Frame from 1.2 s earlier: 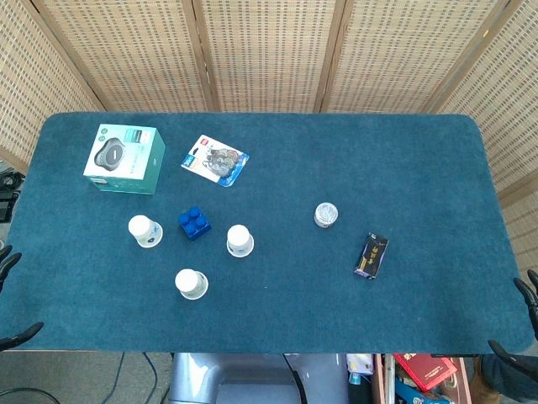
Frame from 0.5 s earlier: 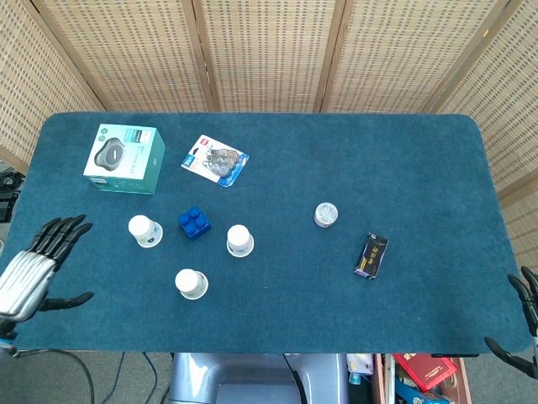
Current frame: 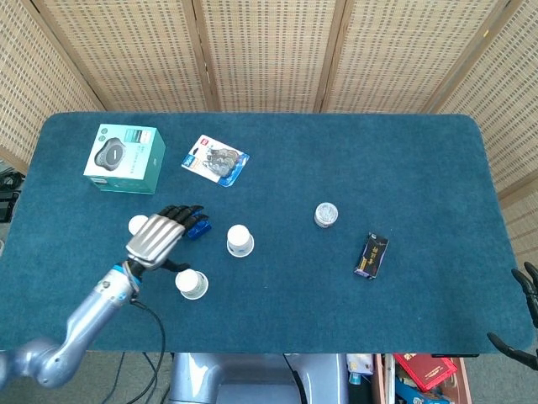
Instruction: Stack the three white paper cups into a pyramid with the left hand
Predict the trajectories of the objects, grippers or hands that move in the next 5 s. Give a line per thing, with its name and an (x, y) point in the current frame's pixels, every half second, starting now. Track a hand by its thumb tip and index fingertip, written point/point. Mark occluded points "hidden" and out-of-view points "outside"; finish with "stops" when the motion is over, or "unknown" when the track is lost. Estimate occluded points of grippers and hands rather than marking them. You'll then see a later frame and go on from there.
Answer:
white paper cup: (240, 241) (240, 241) (240, 241) (243, 244) (239, 275) (225, 286) (221, 287) stops
left robot hand: (189, 266)/(208, 217) (226, 258)/(242, 218) (231, 252)/(242, 222) (235, 254)/(244, 226) (227, 284)/(242, 255) (214, 296)/(228, 266) (210, 298)/(230, 257) (209, 300)/(236, 246) (202, 274)/(222, 214) (147, 234)/(151, 182) (142, 237)/(145, 198)
right robot hand: (488, 334)/(513, 270) (497, 329)/(526, 265) (504, 326)/(535, 262) (504, 325)/(535, 261) (500, 327)/(530, 262) stops

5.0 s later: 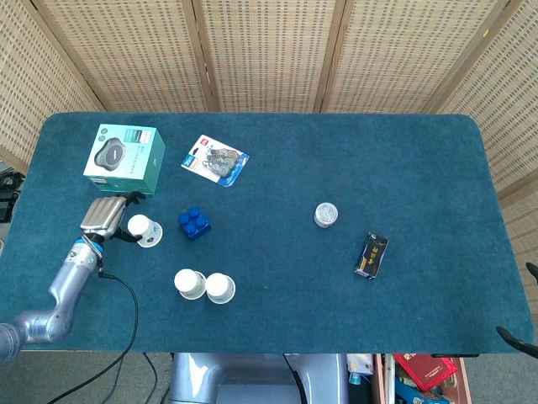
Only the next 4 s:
white paper cup: (145, 231) (144, 230) (151, 226) (171, 242) (195, 272) (194, 277) stops
left robot hand: (142, 237)/(145, 198) (145, 239)/(146, 209) (152, 236)/(151, 209) (170, 253)/(172, 225) (192, 284)/(200, 257) (192, 290)/(202, 262) (192, 290)/(204, 263) (178, 284)/(196, 225) (107, 280)/(101, 213)

